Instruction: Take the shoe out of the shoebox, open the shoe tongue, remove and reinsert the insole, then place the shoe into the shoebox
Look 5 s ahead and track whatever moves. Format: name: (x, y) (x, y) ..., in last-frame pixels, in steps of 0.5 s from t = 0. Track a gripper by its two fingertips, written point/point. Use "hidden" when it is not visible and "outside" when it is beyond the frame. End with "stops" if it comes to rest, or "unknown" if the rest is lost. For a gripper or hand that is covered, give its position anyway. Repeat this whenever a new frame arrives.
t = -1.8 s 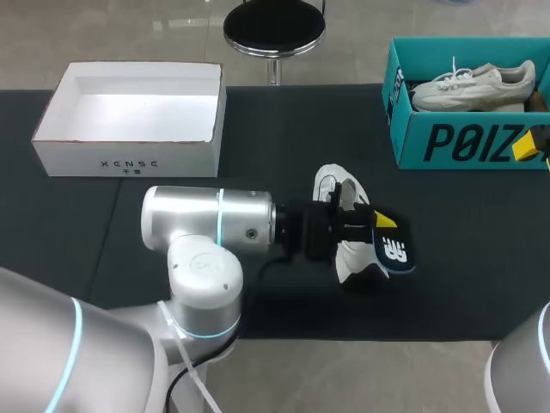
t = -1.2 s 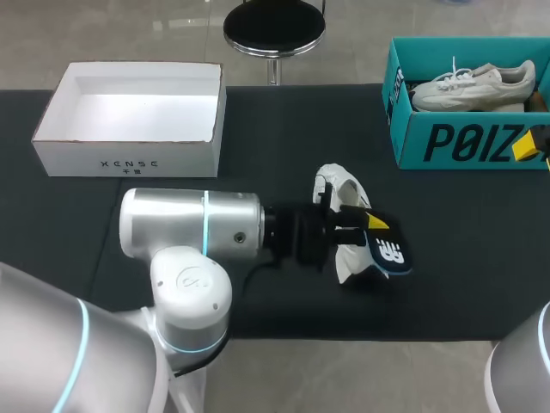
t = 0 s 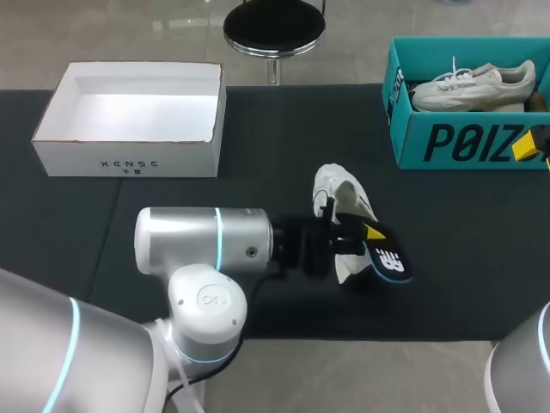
black insole with blue edge: (369, 238) (360, 230) (360, 232) stops
robot's left gripper: (383, 240)/(383, 242) (371, 228)/(370, 230) (378, 211)/(374, 239) (378, 203)/(373, 244) (366, 203)/(361, 238) (361, 214)/(357, 239) (357, 210)/(352, 234) (354, 213)/(348, 233) (357, 216)/(350, 235) (354, 228)/(353, 230) (352, 227)/(352, 228)

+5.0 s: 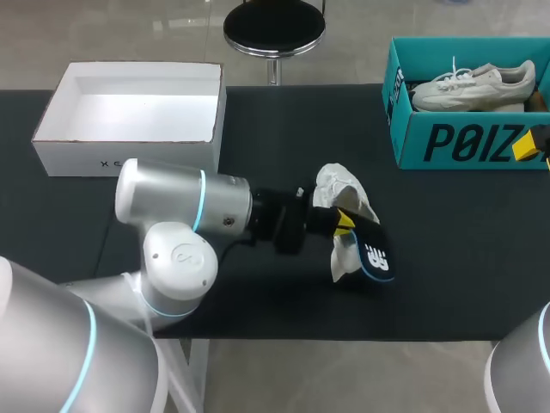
black insole with blue edge: (359, 235) (356, 227) (356, 222) (356, 225) (355, 225) (353, 222) (352, 220) (352, 217) (353, 214) (353, 214) (349, 213)
robot's left gripper: (352, 227)/(352, 228) (346, 220)/(345, 221) (351, 210)/(349, 215) (356, 209)/(348, 227) (355, 224)/(352, 230) (354, 217)/(354, 218) (351, 220)/(350, 221) (348, 208)/(348, 208) (360, 205)/(353, 218) (357, 217)/(356, 219) (346, 207)/(345, 209)

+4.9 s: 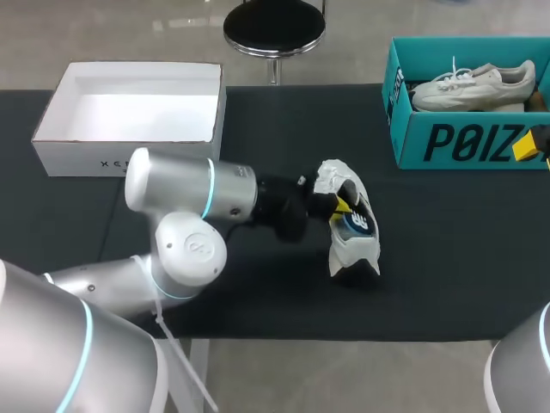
robot's left gripper: (348, 211)/(347, 212) (352, 204)/(350, 207) (353, 207)/(344, 222) (349, 220)/(349, 221) (349, 211)/(349, 211) (356, 208)/(344, 226) (351, 198)/(333, 219) (309, 209)/(309, 209) (322, 209)/(322, 209) (330, 212)/(330, 212) (337, 225)/(337, 225)

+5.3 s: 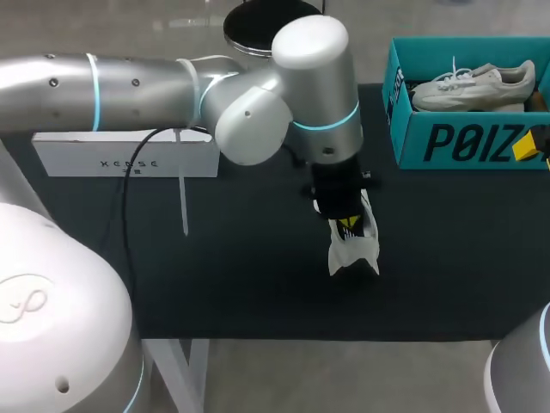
robot's left gripper: (349, 223)/(349, 223) (352, 231)/(352, 231) (360, 240)/(360, 240) (355, 237)/(355, 237) (357, 233)/(357, 233) (354, 202)/(354, 202) (354, 203)/(353, 203) (354, 206)/(336, 206) (364, 207)/(321, 208) (363, 182)/(328, 185) (339, 207)/(336, 207)

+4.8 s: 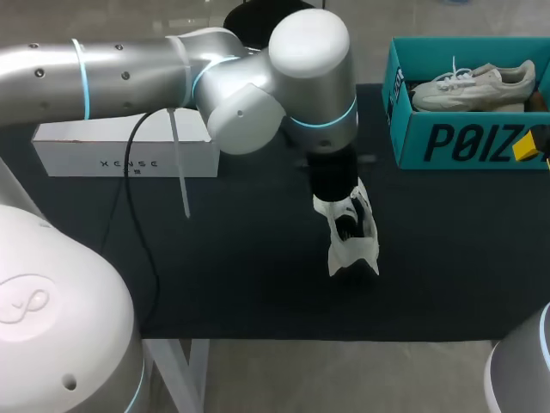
white sneaker with black heel: (348, 222) (348, 222) (348, 222) (348, 222) (348, 222) (348, 222) (348, 222) (348, 222) (348, 222) (340, 219) (331, 215)
black insole with blue edge: (347, 224) (347, 224) (347, 224) (347, 224) (347, 224) (347, 224) (347, 224) (347, 224) (347, 224) (340, 221) (331, 217)
robot's left gripper: (347, 189)/(332, 190) (344, 214)/(344, 214) (335, 195)/(327, 199) (339, 181)/(302, 201) (323, 195)/(292, 225) (309, 188)/(297, 227) (323, 204)/(325, 242) (346, 222)/(352, 259) (356, 232)/(364, 270) (354, 239)/(362, 273) (359, 253)/(360, 259)

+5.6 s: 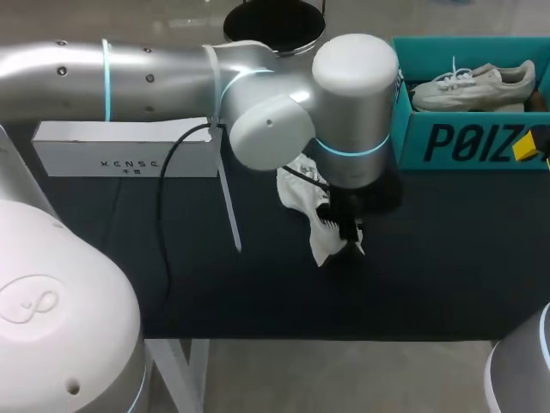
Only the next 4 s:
white sneaker with black heel: (319, 210) (316, 162) (253, 103) (206, 86) (191, 85) (184, 76) (165, 62) (137, 70) (125, 74)
black insole with blue edge: (321, 213) hidden hidden hidden (189, 88) (181, 81) (161, 68) (132, 77) (121, 81)
robot's left gripper: (346, 236)/(347, 240) (318, 189)/(317, 192) (233, 133)/(231, 136) (176, 109)/(175, 112) (171, 104)/(169, 107) (173, 104)/(172, 107) (109, 81)/(106, 84) (71, 81)/(67, 83) (54, 67)/(50, 68)

